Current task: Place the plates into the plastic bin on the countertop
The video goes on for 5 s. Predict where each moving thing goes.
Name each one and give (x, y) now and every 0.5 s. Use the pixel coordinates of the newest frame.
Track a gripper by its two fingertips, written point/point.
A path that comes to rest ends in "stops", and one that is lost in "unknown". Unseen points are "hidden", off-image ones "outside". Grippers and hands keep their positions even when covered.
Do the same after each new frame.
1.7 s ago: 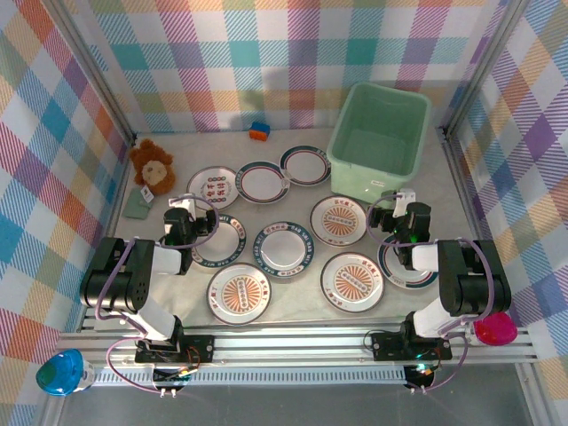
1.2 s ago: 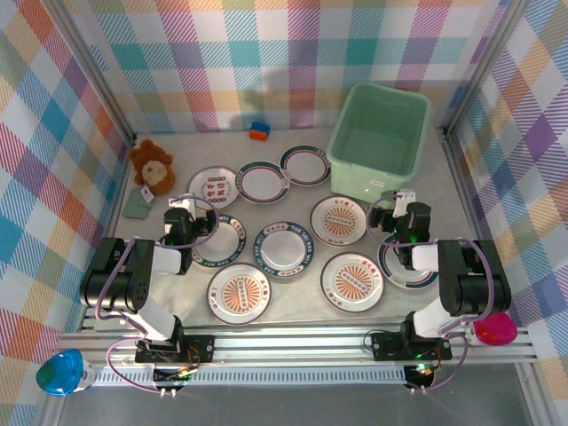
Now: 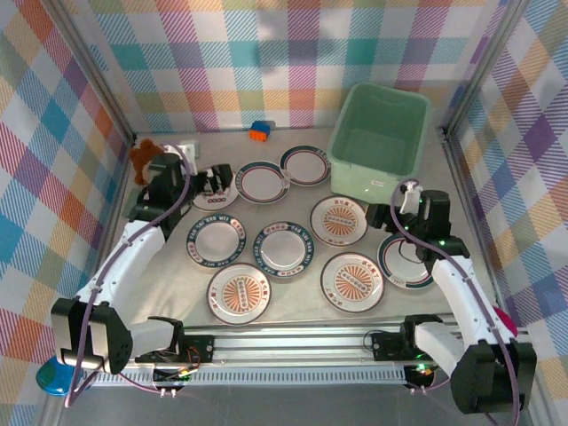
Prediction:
orange sunburst plate: (338, 221) (338, 221) (338, 221) (338, 221) (338, 221) (337, 220) (336, 218) (339, 218) (343, 214) (356, 185) (378, 143)
robot's left gripper: (200, 170)/(227, 168) (238, 195)/(264, 196) (243, 195)/(269, 197) (241, 196)/(267, 198) (241, 196)/(267, 199) (240, 194)/(266, 197) (239, 193)/(265, 196) (241, 193)/(267, 196) (255, 177)/(282, 180) (278, 157)/(304, 158) (301, 150)/(325, 148)
robot's right gripper: (369, 209)/(391, 212) (365, 232)/(382, 239) (363, 232)/(377, 238) (360, 229)/(372, 234) (358, 225)/(367, 229) (359, 225)/(363, 226) (361, 221)/(363, 222) (366, 220)/(366, 220) (371, 220)/(371, 220) (385, 192)/(386, 192) (409, 149)/(409, 149)

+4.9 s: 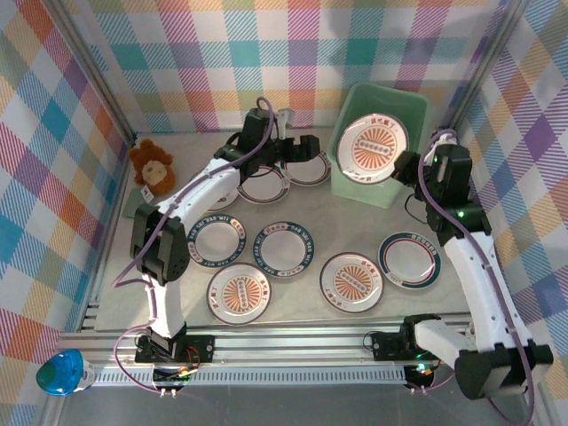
orange sunburst plate: (373, 148) (383, 131) (370, 137) (362, 152) (359, 167) (369, 170) (367, 160) (359, 155) (359, 155) (359, 154) (357, 162)
green plastic bin: (378, 145) (378, 145) (376, 147) (372, 156) (368, 168) stops
robot's left gripper: (295, 148)/(319, 147) (317, 152)/(341, 152) (333, 160)/(356, 161) (320, 173)/(345, 174) (312, 163)/(338, 168) (312, 168)/(338, 174) (313, 174)/(339, 180) (320, 180)/(343, 185) (325, 181)/(347, 183) (327, 181)/(349, 183) (302, 164)/(327, 168)
robot's right gripper: (402, 156)/(403, 156) (410, 135)/(410, 135) (395, 139)/(396, 139) (387, 148)/(387, 148) (386, 161)/(386, 161) (397, 166)/(398, 166) (407, 156)/(407, 156) (384, 159)/(385, 159) (378, 160)/(378, 161) (377, 161)/(377, 161) (373, 169)/(374, 170)

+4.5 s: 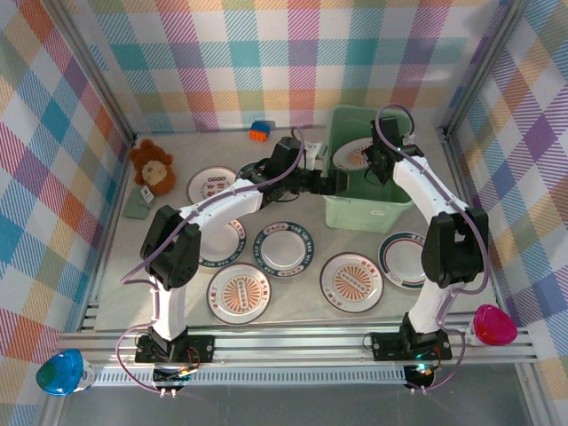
orange sunburst plate: (359, 154) (357, 162) (355, 169) (357, 174) stops
robot's left gripper: (327, 181)/(349, 183) (302, 164)/(326, 168) (295, 174)/(320, 178) (291, 175)/(317, 180) (281, 167)/(308, 172) (253, 167)/(280, 161) (251, 187)/(276, 177) (266, 175)/(287, 163) (277, 174)/(294, 163) (281, 171)/(294, 161) (285, 172)/(290, 168)
robot's right gripper: (377, 161)/(377, 161) (373, 170)/(373, 170) (369, 174)/(372, 178) (363, 158)/(379, 183) (372, 135)/(394, 159) (380, 150)/(412, 161) (369, 191)/(396, 194) (365, 191)/(388, 194) (371, 193)/(390, 197) (373, 199)/(391, 203) (376, 201)/(394, 206)

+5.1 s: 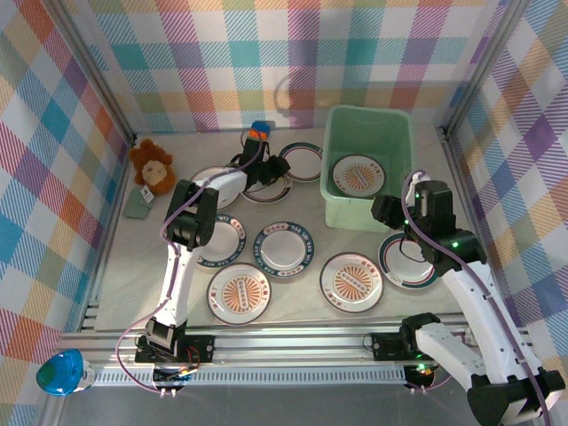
green and red rimmed plate: (303, 162) (304, 160) (303, 154) (311, 146) (320, 139) (329, 134) (340, 139) (346, 142) (348, 144) (358, 148) (373, 144)
robot's left gripper: (286, 172)/(289, 169) (287, 167)/(288, 166) (286, 161)/(287, 161) (279, 148)/(279, 147) (275, 129)/(275, 129) (304, 142)/(305, 142) (313, 143)/(313, 143) (319, 151)/(319, 151) (318, 152)/(320, 150) (316, 147)/(331, 136) (277, 132)/(295, 122)
robot's right gripper: (377, 202)/(394, 206) (383, 205)/(400, 210) (387, 209)/(403, 213) (384, 201)/(401, 207) (370, 186)/(390, 192) (353, 166)/(367, 171) (361, 162)/(370, 169) (367, 161)/(369, 164) (368, 161)/(369, 161) (376, 167)/(376, 167) (386, 166)/(386, 166)

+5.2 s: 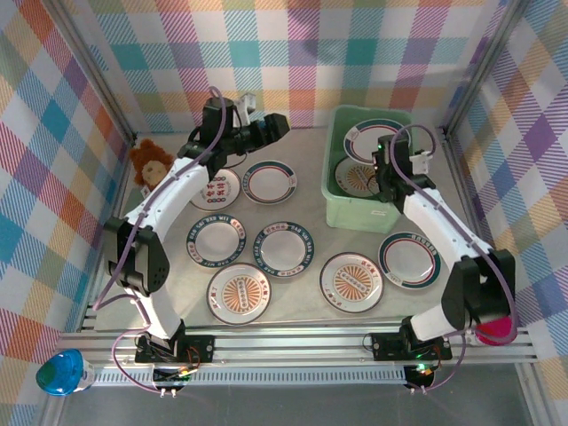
green and red rimmed plate: (377, 142) (367, 145) (364, 154) (363, 158) (361, 165) (360, 173) stops
robot's left gripper: (271, 135)/(289, 125) (270, 140)/(288, 130) (257, 146)/(275, 136) (246, 146)/(263, 135) (245, 150)/(262, 139) (243, 158)/(261, 147) (237, 166)/(257, 153) (237, 169)/(257, 156) (240, 181)/(260, 168) (245, 197)/(265, 186) (248, 205)/(265, 193)
robot's right gripper: (385, 160)/(385, 161) (373, 159)/(373, 160) (368, 168)/(368, 168) (364, 174)/(364, 175) (362, 178)/(362, 178) (363, 163)/(362, 192) (370, 162)/(367, 192) (372, 158)/(371, 189) (372, 133)/(377, 165) (387, 136)/(403, 163) (403, 162)/(418, 187)

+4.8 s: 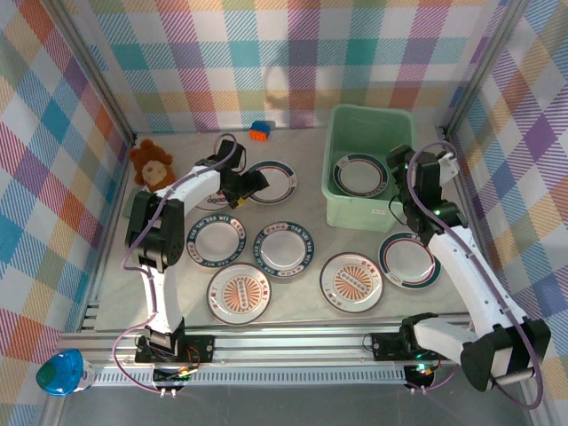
green and red rimmed plate: (269, 183) (269, 183) (278, 181) (283, 170) (286, 150) (309, 137) (332, 125) (344, 123) (349, 128) (351, 132) (354, 134)
robot's left gripper: (246, 201)/(265, 189) (251, 201)/(265, 192) (257, 197)/(261, 195) (263, 183)/(263, 183) (258, 156)/(258, 156) (273, 126)/(273, 126) (301, 127)/(301, 127) (309, 129)/(309, 129) (315, 135)/(316, 135) (319, 138)/(319, 138) (316, 141)/(321, 137)
robot's right gripper: (401, 153)/(417, 179) (404, 169)/(418, 193) (408, 181)/(419, 202) (417, 191)/(425, 209) (434, 191)/(447, 207) (372, 158)/(389, 170) (356, 142)/(368, 151) (366, 153)/(375, 162) (373, 152)/(378, 159) (374, 152)/(376, 155) (376, 152)/(376, 153)

